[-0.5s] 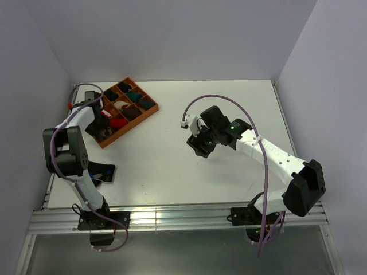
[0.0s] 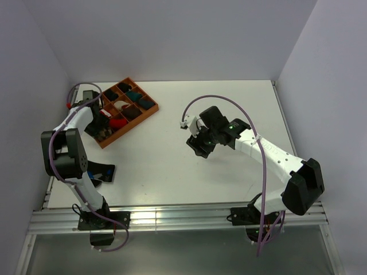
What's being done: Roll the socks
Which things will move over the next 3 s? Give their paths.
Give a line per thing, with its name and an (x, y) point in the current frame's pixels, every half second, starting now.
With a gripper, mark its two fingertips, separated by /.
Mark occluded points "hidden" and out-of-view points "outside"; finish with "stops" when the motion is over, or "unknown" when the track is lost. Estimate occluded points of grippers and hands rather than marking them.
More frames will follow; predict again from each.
robot's left gripper: (97, 136)/(105, 127) (101, 135)/(103, 133) (101, 137)/(103, 134) (98, 139)/(107, 123) (94, 135)/(104, 119) (129, 109)/(145, 99) (169, 133)/(187, 140)
robot's right gripper: (197, 154)/(202, 144) (197, 154)/(202, 145) (197, 155)/(202, 145) (197, 155)/(202, 146) (197, 156)/(202, 146) (199, 152)/(206, 140) (212, 148)/(224, 135)

